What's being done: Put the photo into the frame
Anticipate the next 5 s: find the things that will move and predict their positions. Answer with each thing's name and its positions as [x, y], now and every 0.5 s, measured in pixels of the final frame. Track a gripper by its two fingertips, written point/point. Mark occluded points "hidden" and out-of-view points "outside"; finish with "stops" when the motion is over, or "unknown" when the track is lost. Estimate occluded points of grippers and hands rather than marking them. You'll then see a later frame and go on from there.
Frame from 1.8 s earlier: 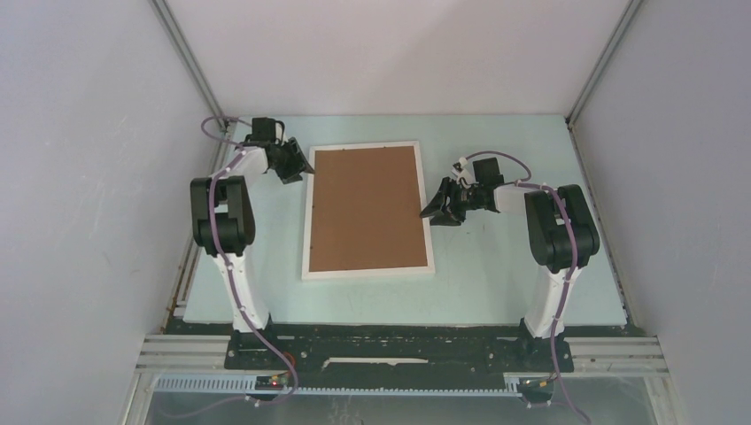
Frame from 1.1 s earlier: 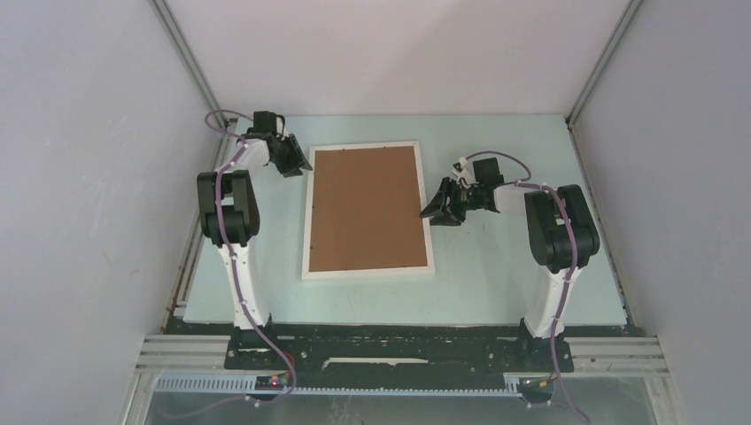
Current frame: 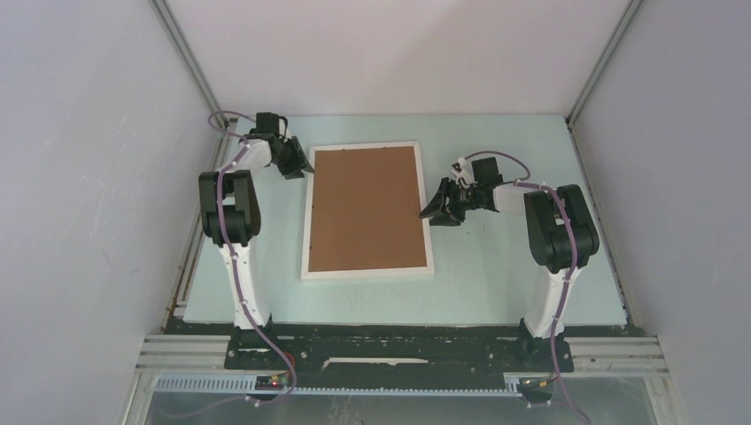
white picture frame with brown backing: [367, 208] [367, 208] [367, 208] [367, 208] [367, 208] [367, 208] [372, 209] [398, 217] [409, 218] stops
robot's left gripper: [306, 175]/[313, 171] [305, 175]/[313, 171] [305, 177]/[312, 172] [305, 174]/[313, 170] [309, 175]/[317, 172] [302, 192]/[323, 181] [316, 201]/[331, 187] [346, 200]/[362, 188] [342, 185]/[358, 177] [346, 180]/[356, 176] [353, 176]/[360, 174]
robot's right gripper: [420, 216]/[428, 222] [420, 215]/[428, 222] [420, 216]/[428, 222] [419, 216]/[428, 222] [419, 216]/[428, 223] [418, 215]/[432, 222] [422, 220]/[437, 225] [443, 241]/[458, 246] [464, 236]/[469, 237] stops

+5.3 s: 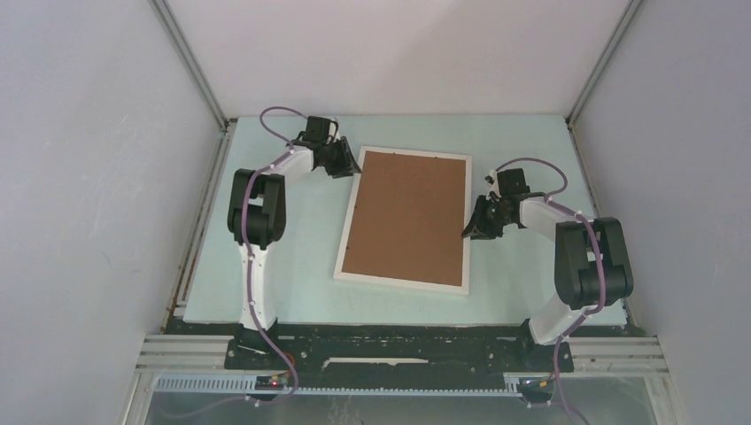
robot's left gripper: [352, 173]/[359, 170] [352, 173]/[358, 171] [355, 173]/[360, 171] [353, 174]/[361, 172] [353, 172]/[363, 170] [351, 170]/[364, 171] [361, 172]/[377, 176] [352, 177]/[371, 176] [349, 171]/[363, 168] stops

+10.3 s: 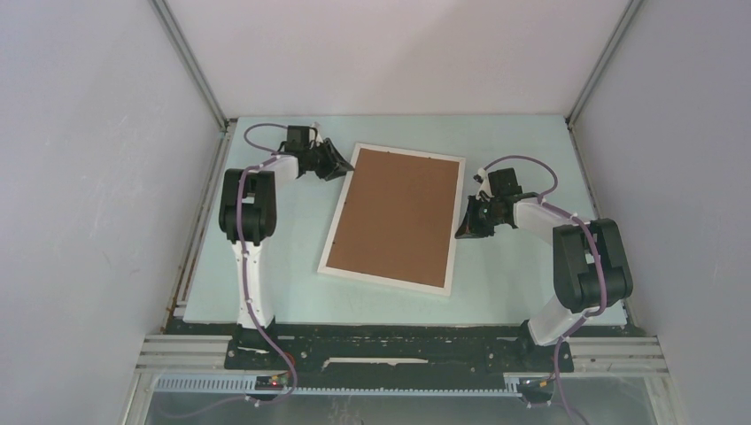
white picture frame with brown backing: [397, 216] [397, 216] [397, 216] [397, 216] [398, 217] [408, 220] [412, 224] [414, 225] [414, 225] [414, 225] [418, 220]
robot's left gripper: [346, 173]/[352, 168] [347, 172]/[354, 169] [347, 170]/[355, 168] [347, 166]/[357, 167] [347, 165]/[358, 167] [358, 165]/[369, 170] [366, 172]/[379, 181] [360, 171]/[379, 185] [334, 248]/[363, 236] [361, 296]/[374, 275] [350, 273]/[359, 257]
robot's right gripper: [456, 236]/[456, 236] [456, 236]/[456, 236] [456, 236]/[456, 236] [456, 236]/[456, 236] [456, 236]/[456, 236] [453, 235]/[453, 235] [452, 233]/[452, 233] [459, 236]/[465, 237] [467, 234]/[486, 239] [469, 242]/[476, 244] [463, 247]/[472, 250]

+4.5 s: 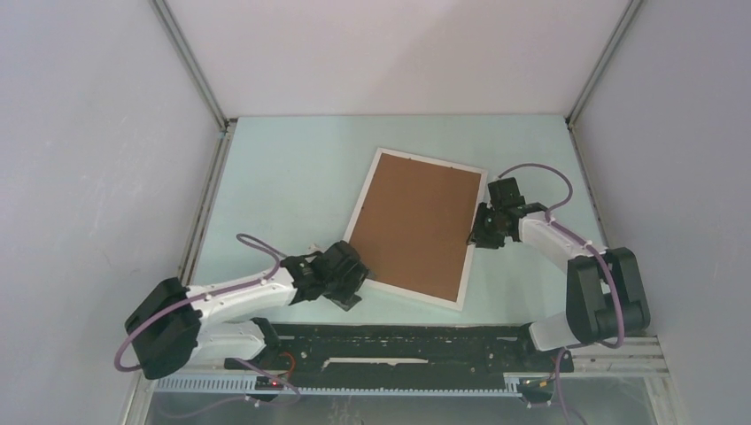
white picture frame with brown backing: [414, 225] [418, 220] [414, 213] [413, 211] [412, 212] [406, 213] [393, 215] [391, 214] stops
robot's left gripper: [361, 296]/[373, 275] [350, 273]/[359, 256] [333, 229]/[345, 218] [316, 209]/[341, 197] [334, 231]/[357, 218] [325, 211]/[348, 198] [313, 209]/[322, 202] [298, 211]/[309, 202] stops
robot's right gripper: [469, 242]/[475, 244] [462, 247]/[472, 250] [439, 261]/[443, 262] [424, 211]/[447, 212] [481, 184]/[498, 192] [477, 223]/[487, 227] [472, 225]/[478, 227] [469, 224]/[474, 226] stops

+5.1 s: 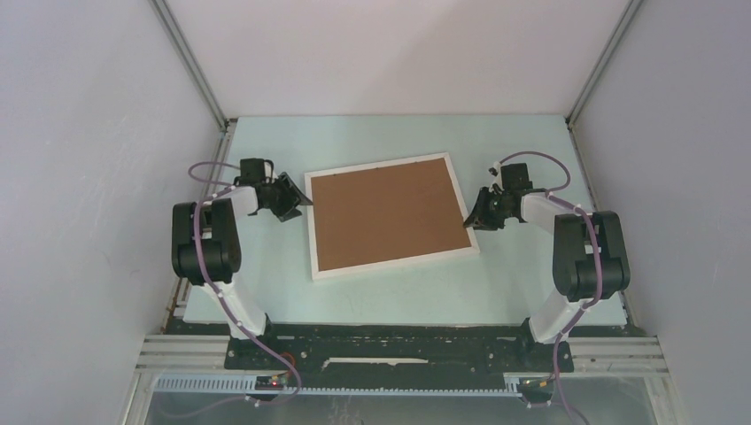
white picture frame with brown backing: [386, 214] [386, 214] [386, 214] [400, 213] [404, 212] stops
robot's left gripper: [301, 212]/[312, 203] [302, 213]/[314, 203] [297, 206]/[313, 193] [307, 207]/[320, 200] [317, 204]/[327, 199] [319, 200]/[327, 195] [319, 201]/[328, 197] [319, 203]/[328, 199] [319, 204]/[330, 200] [321, 200]/[331, 197] [323, 193]/[335, 192]
robot's right gripper: [466, 225]/[470, 227] [466, 225]/[470, 227] [470, 225]/[474, 226] [485, 229]/[489, 230] stops

